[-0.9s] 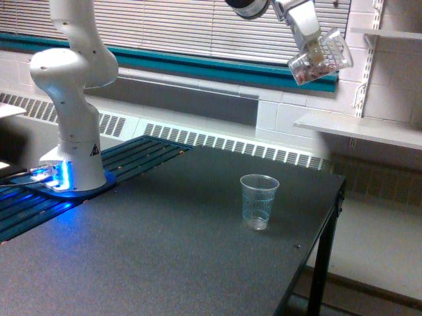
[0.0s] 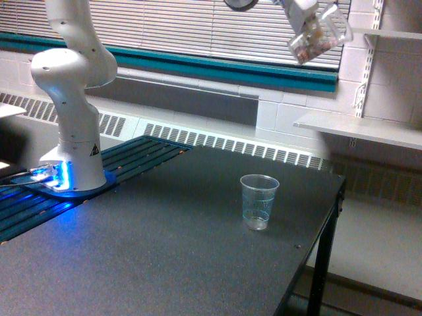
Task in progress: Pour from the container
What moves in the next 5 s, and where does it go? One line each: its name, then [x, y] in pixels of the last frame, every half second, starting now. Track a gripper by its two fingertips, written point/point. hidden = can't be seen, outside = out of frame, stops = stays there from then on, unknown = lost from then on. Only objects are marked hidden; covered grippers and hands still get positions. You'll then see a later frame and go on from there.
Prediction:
clear bead container: [320, 35] [298, 60] [276, 83] [261, 100] [251, 118] [239, 129] [229, 136] [227, 137] [225, 138] stops
gripper: [317, 44]/[317, 45] [295, 70]/[295, 70] [273, 91]/[273, 91] [259, 108]/[259, 108] [249, 125]/[250, 124] [237, 136]/[238, 136] [228, 142]/[228, 141] [227, 141]/[227, 140] [223, 143]/[223, 142] [221, 140]/[221, 139] [221, 140]/[221, 140]

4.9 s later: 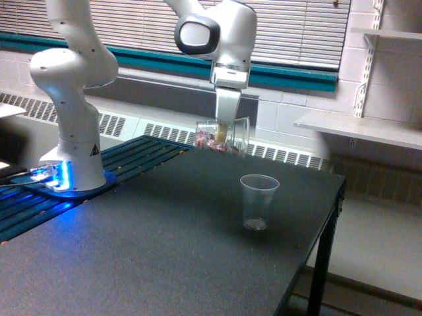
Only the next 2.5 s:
clear bead container: [224, 136] [226, 136] [227, 135] [228, 129] [231, 124] [235, 123]
gripper: [221, 140]/[221, 140] [223, 138]/[223, 137] [223, 137]/[223, 136] [225, 131]/[225, 131] [228, 128]/[228, 127] [231, 127]/[231, 127]

